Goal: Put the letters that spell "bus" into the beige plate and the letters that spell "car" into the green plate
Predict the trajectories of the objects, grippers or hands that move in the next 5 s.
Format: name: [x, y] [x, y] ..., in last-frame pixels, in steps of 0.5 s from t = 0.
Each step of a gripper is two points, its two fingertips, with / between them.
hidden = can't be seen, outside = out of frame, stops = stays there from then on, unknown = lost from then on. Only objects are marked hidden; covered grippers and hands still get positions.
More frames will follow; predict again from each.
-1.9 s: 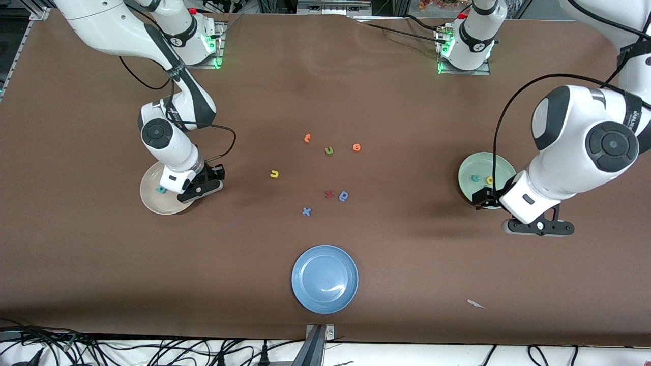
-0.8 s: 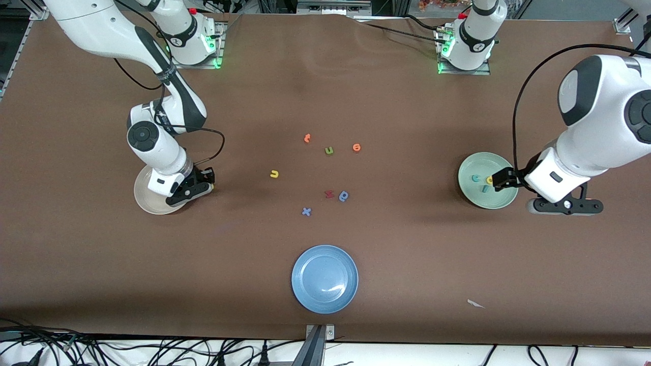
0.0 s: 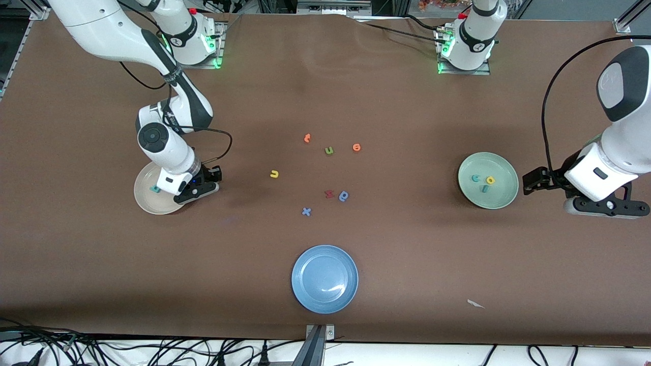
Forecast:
robot's right gripper: [203, 191]/[216, 186] [205, 189]/[215, 186] [206, 189]/[213, 186] [186, 186]/[193, 183] [163, 187]/[172, 183] [172, 187]/[187, 180] [214, 180]/[230, 176] [252, 177]/[268, 176] [267, 176]/[282, 174] stops

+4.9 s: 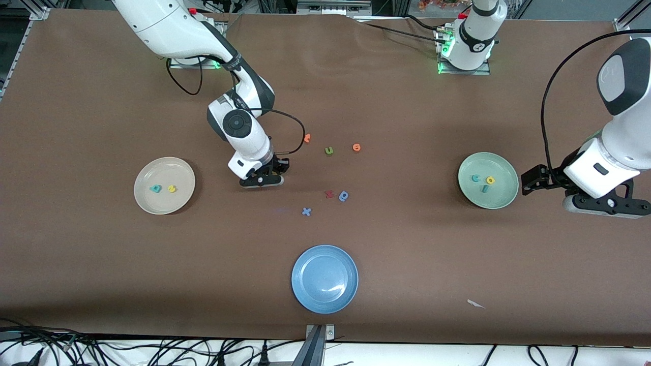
robot's right gripper: [271, 176]/[279, 175] [256, 179]/[263, 178] [197, 186]/[205, 183] [165, 173]/[173, 170] [155, 169]/[176, 161] [138, 173]/[163, 165] [93, 155]/[126, 147] [68, 146]/[103, 138] [45, 135]/[86, 127] [41, 132]/[84, 129] [34, 131]/[79, 128]

